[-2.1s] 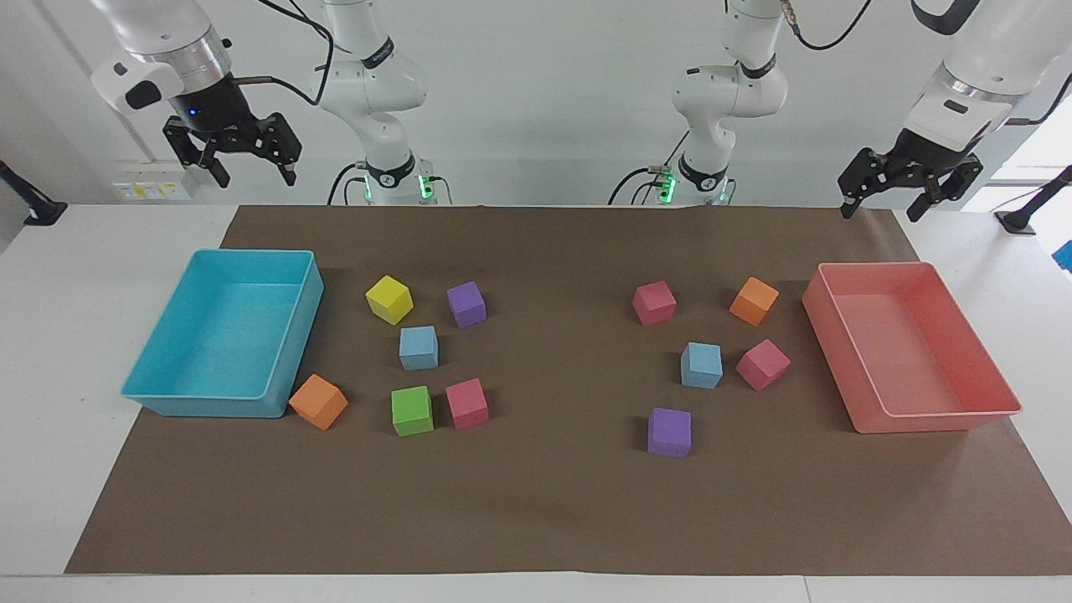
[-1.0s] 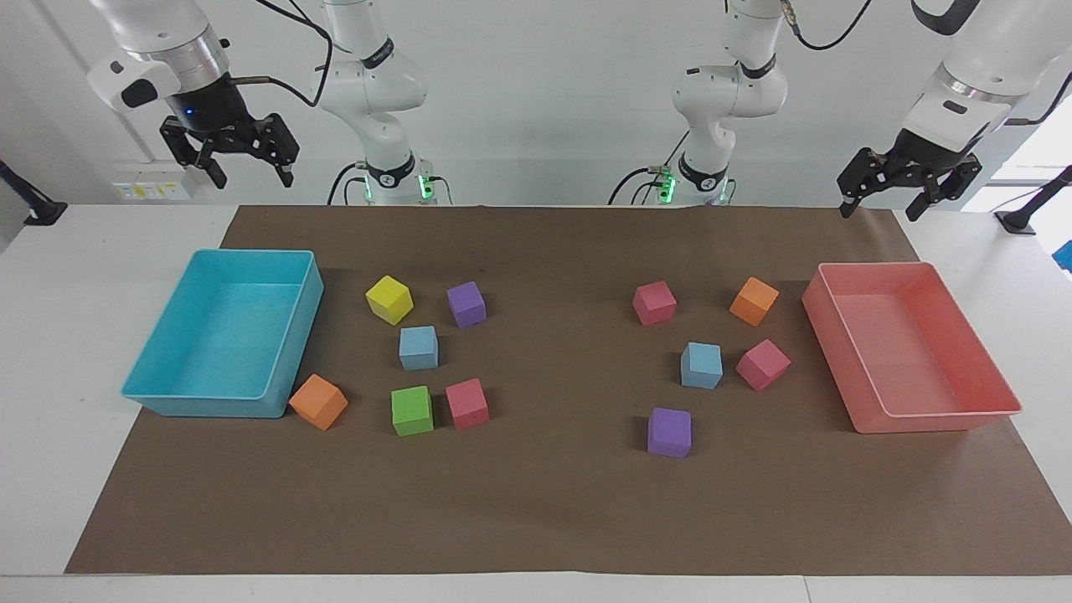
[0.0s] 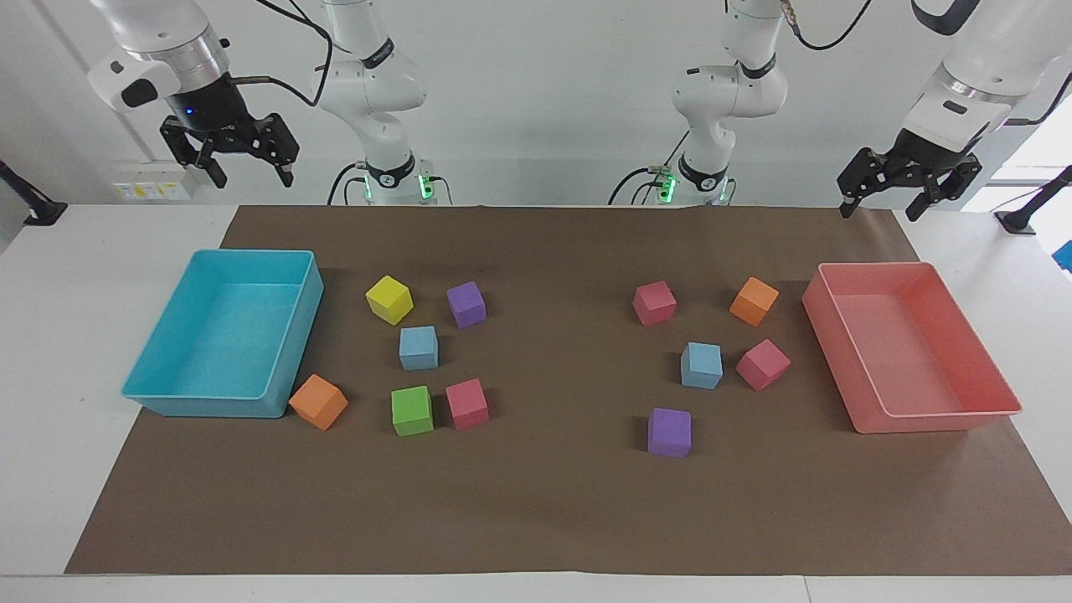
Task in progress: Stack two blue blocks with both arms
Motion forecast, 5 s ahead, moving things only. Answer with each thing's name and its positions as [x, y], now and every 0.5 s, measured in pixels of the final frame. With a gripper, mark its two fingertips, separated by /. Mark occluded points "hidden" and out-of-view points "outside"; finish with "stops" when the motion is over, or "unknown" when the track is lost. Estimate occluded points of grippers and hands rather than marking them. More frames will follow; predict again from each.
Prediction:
robot's right gripper: [225, 183]/[286, 182] [225, 183]/[286, 182] [240, 181]/[300, 179] [306, 227]/[364, 223] [345, 299]/[398, 295] [377, 332]/[425, 328] [394, 347]/[439, 342] [395, 354]/[440, 350] [399, 357]/[438, 354] [404, 359]/[434, 356] [396, 348]/[428, 344]

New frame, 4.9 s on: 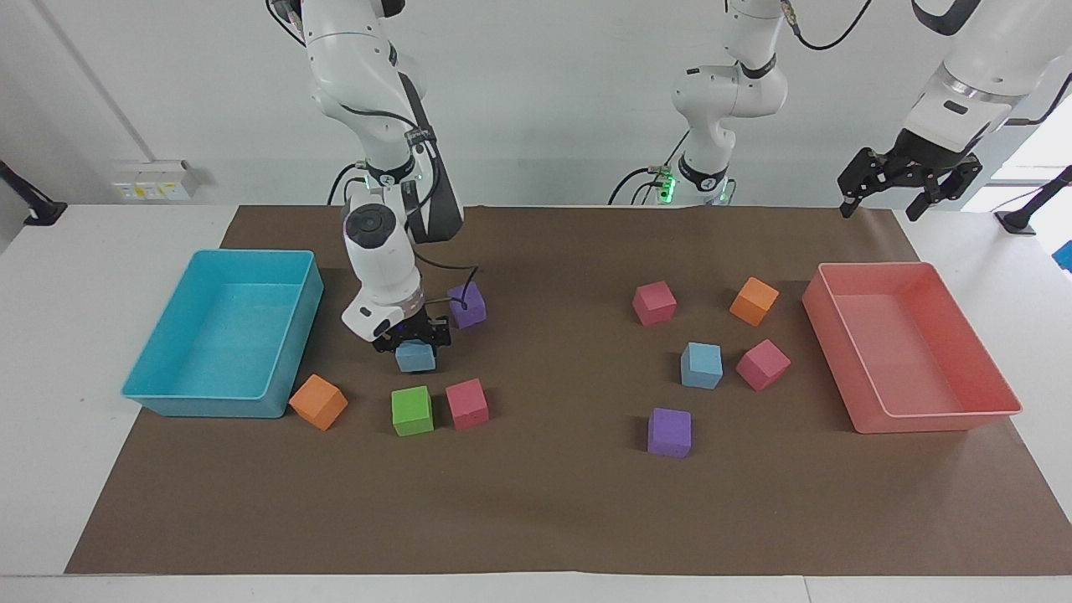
blue block: [415, 350] [429, 338] [514, 337] [548, 348] [556, 352] stops
robot's right gripper: [398, 352]/[429, 349] [407, 346]/[440, 343] [495, 343]/[527, 343] [534, 356]/[564, 357] [540, 359]/[570, 360] [538, 360]/[567, 360] [538, 363]/[567, 363] [533, 355]/[579, 355] [503, 347]/[552, 348] [485, 354]/[531, 344] [490, 358]/[526, 344]

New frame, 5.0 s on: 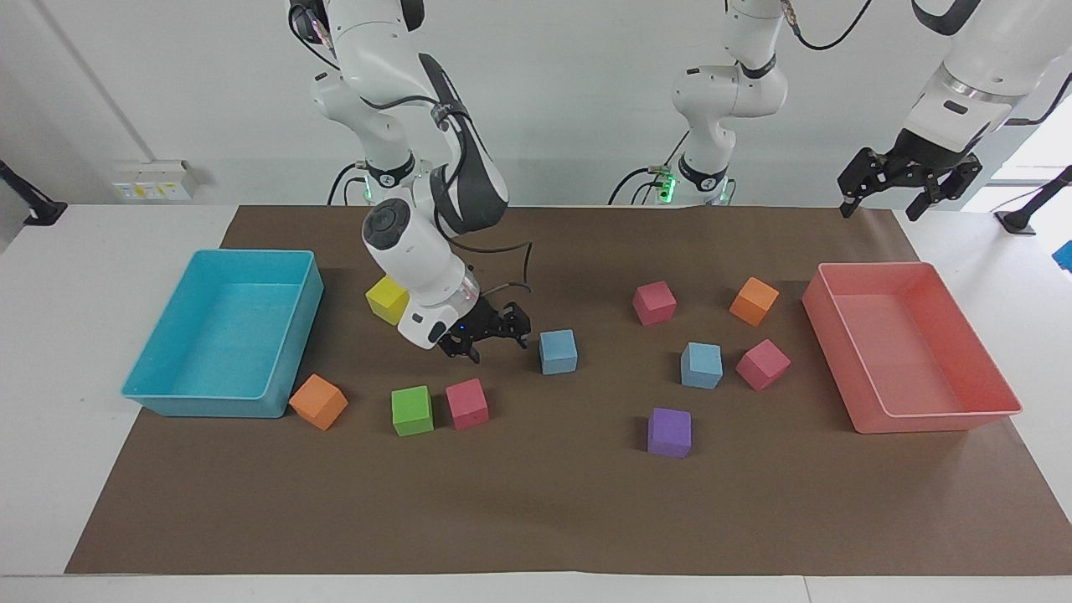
robot's left gripper: [850, 213]/[912, 215] [847, 211]/[909, 214] [843, 211]/[905, 214] [844, 211]/[906, 214] [834, 237]/[898, 241] [764, 302]/[821, 307] [705, 359]/[754, 363] [691, 368]/[739, 371] [685, 366]/[731, 368] [685, 366]/[716, 367] [687, 364]/[714, 366]
robot's right gripper: [491, 358]/[525, 344] [517, 346]/[518, 346] [514, 346]/[515, 346] [521, 348]/[522, 348] [522, 348]/[522, 348] stops

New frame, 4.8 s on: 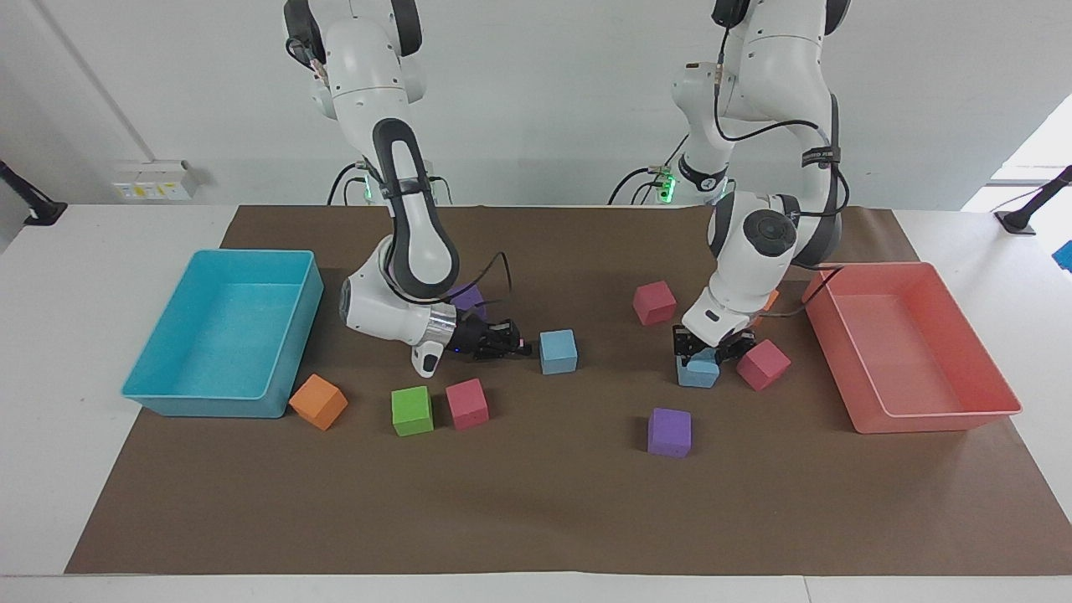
blue block: [699, 363] [700, 360] [687, 352] [601, 330] [578, 335] [560, 333] stops
robot's left gripper: [686, 365]/[714, 367] [689, 358]/[715, 360] [651, 340]/[679, 339] [588, 329]/[615, 327] [563, 335]/[589, 333] [546, 330]/[572, 328] [547, 332]/[572, 329] [547, 334]/[573, 331] [548, 335]/[574, 332] [548, 336]/[573, 332] [539, 337]/[575, 333]

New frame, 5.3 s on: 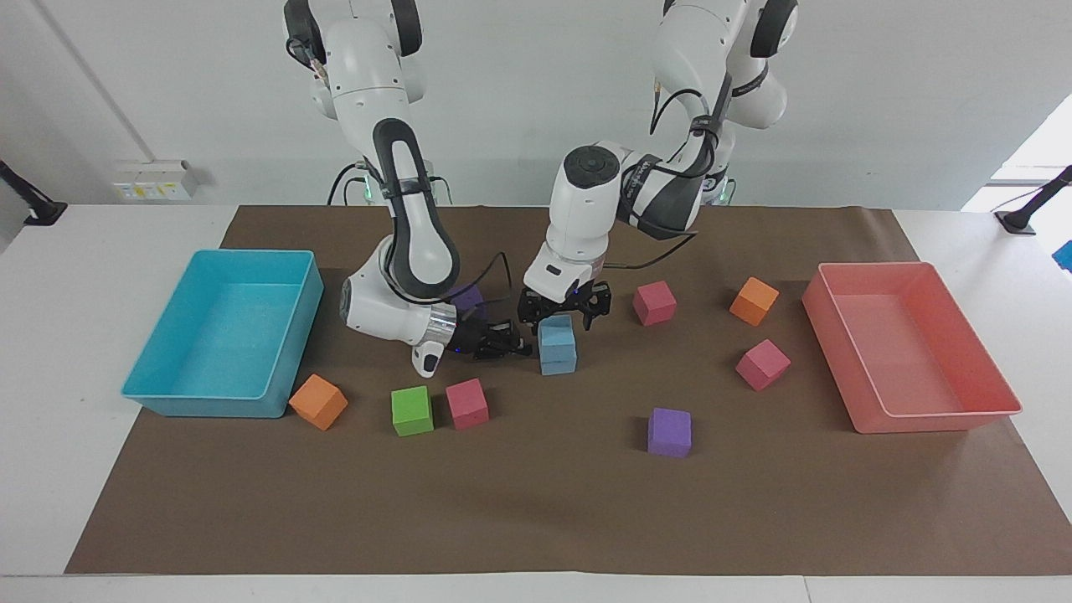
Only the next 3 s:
robot's left gripper: [545, 330]/[593, 325] [650, 304]/[702, 301] [749, 254]/[807, 256] [827, 207]/[890, 210] stops
robot's right gripper: [530, 352]/[530, 352] [530, 352]/[530, 352] [506, 352]/[506, 351] [430, 354]/[443, 350] [356, 321]/[405, 310] [273, 293]/[329, 289] [214, 248]/[269, 250]

